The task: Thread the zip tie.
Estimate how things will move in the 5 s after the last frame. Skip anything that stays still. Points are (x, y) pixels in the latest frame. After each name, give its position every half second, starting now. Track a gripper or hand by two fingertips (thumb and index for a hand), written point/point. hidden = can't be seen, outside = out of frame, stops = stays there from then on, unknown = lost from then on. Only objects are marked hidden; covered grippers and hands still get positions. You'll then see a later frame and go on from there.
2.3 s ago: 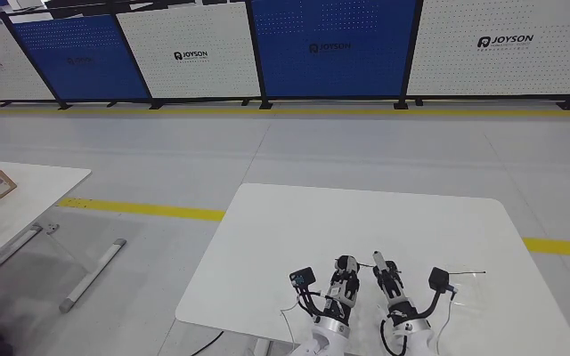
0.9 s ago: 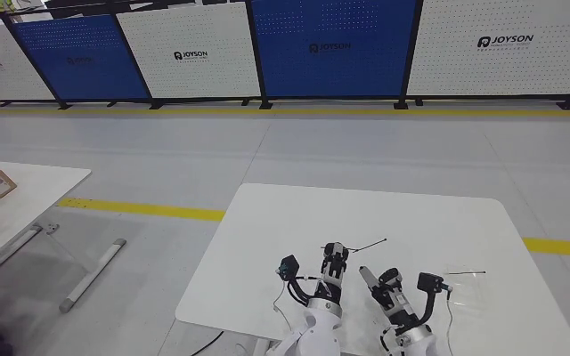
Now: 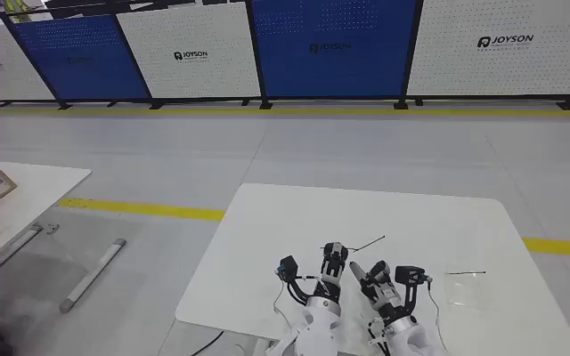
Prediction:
black zip tie: (354, 247) (362, 255) (362, 256) (359, 256) (363, 257) (364, 258) (364, 258) (366, 258) (364, 258) (361, 255) (361, 254)
robot's left gripper: (339, 240)/(339, 240) (346, 246)/(346, 245) (347, 248)/(348, 247) (348, 249)/(349, 248) (348, 248)/(348, 248) (349, 249)/(349, 249) (349, 250)/(350, 250) (353, 250)/(353, 250) (357, 249)/(357, 249) (357, 244)/(357, 244) (356, 243)/(356, 243)
robot's right gripper: (349, 263)/(377, 264) (353, 260)/(375, 260) (355, 258)/(369, 258) (360, 258)/(363, 258) (354, 262)/(364, 261) (357, 260)/(363, 259) (360, 259)/(360, 259) (359, 259)/(359, 259) (357, 262)/(357, 262) stops

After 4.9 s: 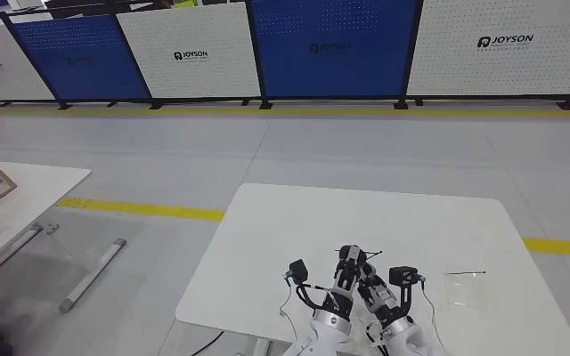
black zip tie: (361, 254) (360, 254) (359, 254) (359, 255) (360, 257) (359, 257) (355, 255) (352, 254) (337, 251) (321, 250) (319, 254)
robot's left gripper: (356, 243)/(356, 243) (352, 243)/(352, 243) (353, 244)/(353, 244) (355, 247)/(355, 246) (356, 247)/(356, 247) (358, 246)/(358, 246) (359, 246)/(359, 246) (350, 243)/(350, 243) (340, 246)/(341, 246) (312, 238)/(312, 237) (318, 244)/(318, 243)
robot's right gripper: (355, 264)/(356, 264) (357, 264)/(363, 264) (351, 264)/(368, 262) (354, 259)/(365, 259) (359, 259)/(359, 259) (356, 260)/(357, 260) (355, 262)/(355, 262) (368, 260)/(376, 260) (423, 263)/(444, 268) stops

